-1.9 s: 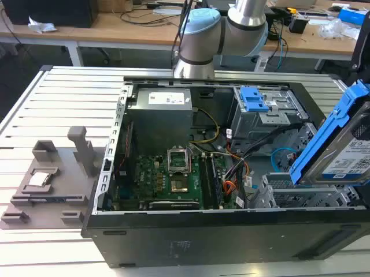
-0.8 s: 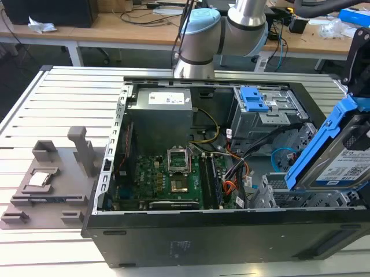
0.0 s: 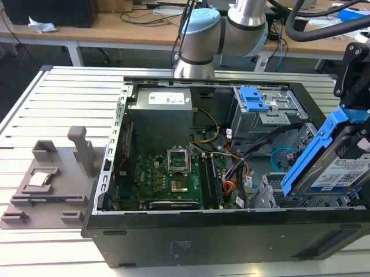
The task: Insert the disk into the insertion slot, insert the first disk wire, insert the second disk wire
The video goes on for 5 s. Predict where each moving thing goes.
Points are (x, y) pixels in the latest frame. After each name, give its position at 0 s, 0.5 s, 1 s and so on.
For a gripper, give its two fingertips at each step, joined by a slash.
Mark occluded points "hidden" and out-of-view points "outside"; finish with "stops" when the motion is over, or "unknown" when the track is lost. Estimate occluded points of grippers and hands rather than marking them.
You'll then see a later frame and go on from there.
hard disk in blue caddy: (345, 158) (342, 155) (339, 152) (339, 153) (336, 151) (331, 148) (327, 146) (324, 147) (322, 150) (320, 153) (319, 155)
gripper: (336, 135)/(348, 151) (334, 134)/(345, 151) (331, 131)/(342, 146) (330, 131)/(341, 146) (329, 132)/(340, 147) (323, 128)/(333, 143) (319, 125)/(328, 140) (316, 127)/(325, 141) (314, 130)/(322, 144) (311, 134)/(320, 148) (310, 135)/(319, 149)

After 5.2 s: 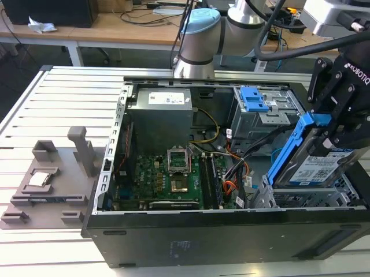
hard disk in blue caddy: (318, 156) (316, 158) (315, 160) (313, 163) (312, 164) (310, 166) (295, 191) (291, 196) stops
gripper: (310, 136)/(318, 150) (309, 138)/(317, 152) (307, 140)/(315, 154) (305, 143)/(313, 157) (303, 146)/(311, 160) (303, 147)/(310, 161) (302, 145)/(311, 163) (305, 152)/(307, 157) (306, 155)/(306, 155) (305, 155)/(305, 155) (305, 160)/(305, 160)

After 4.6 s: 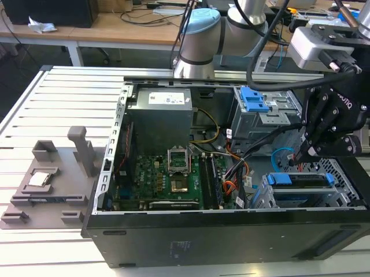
gripper: (305, 156)/(305, 156) (305, 161)/(306, 161) (311, 166)/(311, 166) (317, 169)/(317, 169) (319, 169)/(319, 169) (319, 169)/(319, 169) (319, 169)/(319, 169) (317, 165)/(321, 173) (321, 156)/(325, 163) (320, 149)/(324, 155) (316, 149)/(320, 155)

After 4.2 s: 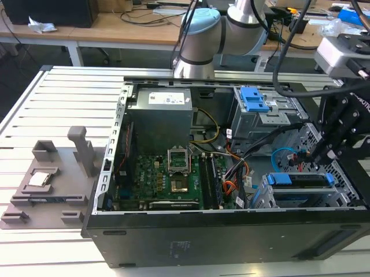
gripper: (319, 153)/(323, 160) (319, 149)/(323, 155) (315, 150)/(319, 157) (312, 154)/(316, 160) (312, 154)/(316, 160) (309, 151)/(313, 158) (310, 153)/(312, 156) (310, 153)/(312, 156) (314, 161)/(316, 163) (318, 167)/(320, 170) (318, 168)/(320, 170)

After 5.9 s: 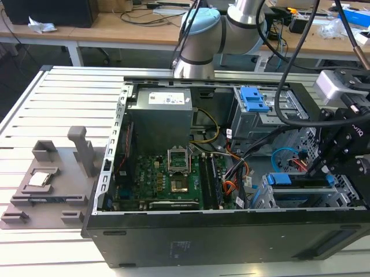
gripper: (316, 170)/(318, 173) (315, 170)/(317, 173) (321, 161)/(324, 167) (329, 151)/(329, 152) (330, 150)/(330, 150) (330, 150)/(330, 150) (328, 147)/(332, 153) (316, 146)/(321, 155) (310, 144)/(315, 153) (306, 143)/(312, 152) (303, 144)/(310, 153)

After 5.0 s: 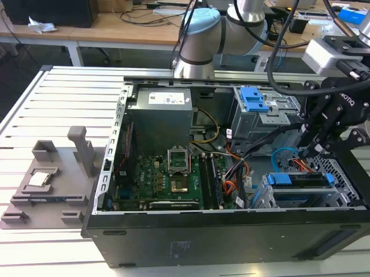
gripper: (303, 144)/(310, 153) (300, 146)/(307, 155) (298, 148)/(306, 157) (301, 152)/(303, 154) (303, 155)/(305, 158) (307, 166)/(309, 169) (303, 163)/(305, 167) (302, 164)/(304, 168) (304, 165)/(305, 168) (303, 167)/(305, 170) (302, 168)/(304, 172)

